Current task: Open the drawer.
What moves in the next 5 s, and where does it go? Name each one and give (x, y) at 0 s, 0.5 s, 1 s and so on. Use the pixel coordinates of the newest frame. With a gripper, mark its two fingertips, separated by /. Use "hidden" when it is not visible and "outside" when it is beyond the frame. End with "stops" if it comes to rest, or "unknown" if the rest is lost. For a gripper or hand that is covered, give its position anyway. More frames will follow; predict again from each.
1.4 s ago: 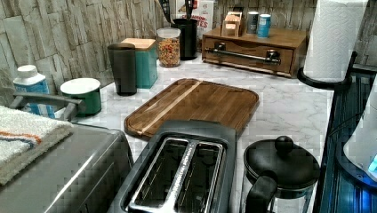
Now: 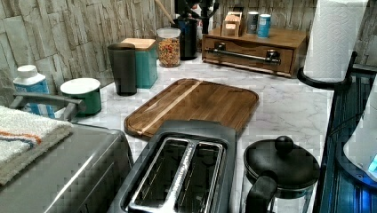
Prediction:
black robot gripper: (183, 32)/(204, 28) (203, 34)/(219, 30) (218, 34)/(233, 29) (229, 33)/(243, 28) (231, 42)/(244, 36) (229, 52)/(241, 45) (224, 59)/(237, 52) (226, 70)/(237, 59) (227, 68)/(237, 58) (225, 68)/(234, 59) (217, 74)/(226, 64)

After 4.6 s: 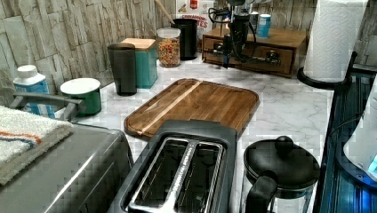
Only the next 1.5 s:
wooden drawer with metal handle: (251, 52) (245, 56) (235, 64) (235, 64)
black robot gripper: (225, 68)/(233, 59) (214, 75)/(223, 66) (199, 84)/(209, 74) (199, 84)/(209, 74)

